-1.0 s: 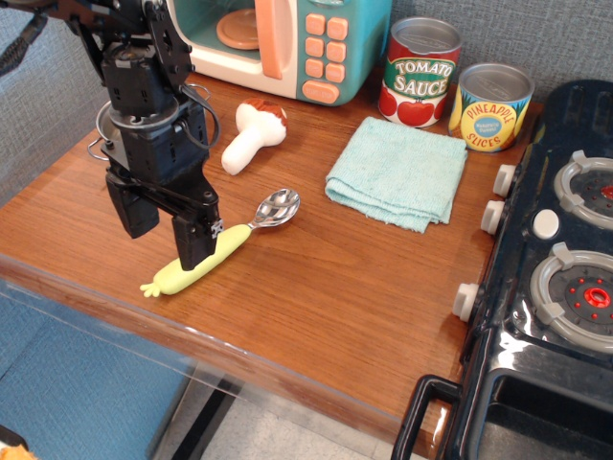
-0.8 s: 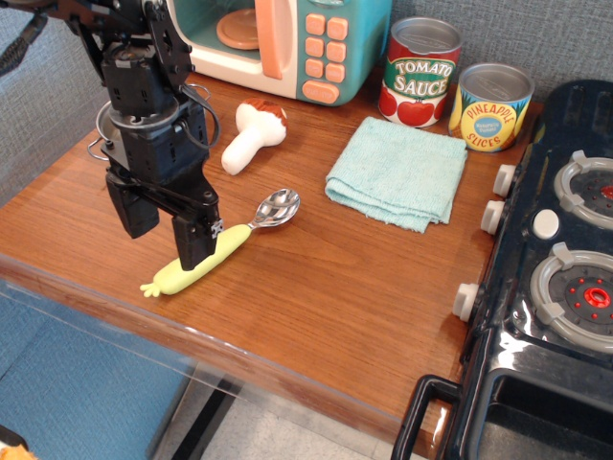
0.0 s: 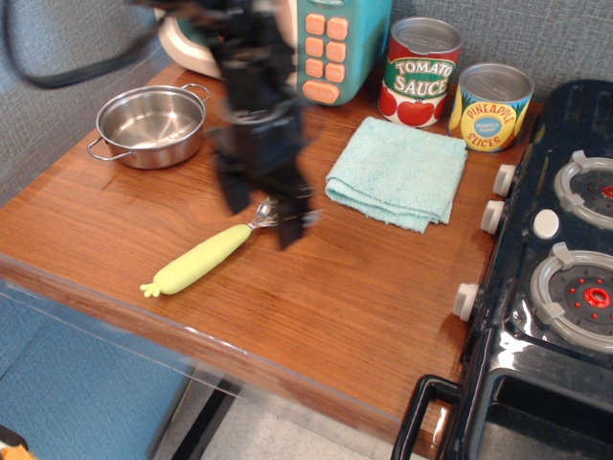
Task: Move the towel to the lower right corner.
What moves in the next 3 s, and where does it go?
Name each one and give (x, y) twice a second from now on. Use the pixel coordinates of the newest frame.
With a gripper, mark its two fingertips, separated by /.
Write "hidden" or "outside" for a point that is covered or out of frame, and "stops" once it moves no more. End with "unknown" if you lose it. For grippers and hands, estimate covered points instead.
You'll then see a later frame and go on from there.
light blue folded towel: (397, 173) (397, 173) (397, 173) (394, 186) (379, 251) (335, 297) (324, 311)
black robot gripper: (238, 211)/(286, 246) (359, 160)/(414, 187) (371, 165)/(427, 183) (367, 178)/(422, 202) (351, 234)/(408, 267) (306, 280)/(362, 321) (328, 270)/(392, 308)

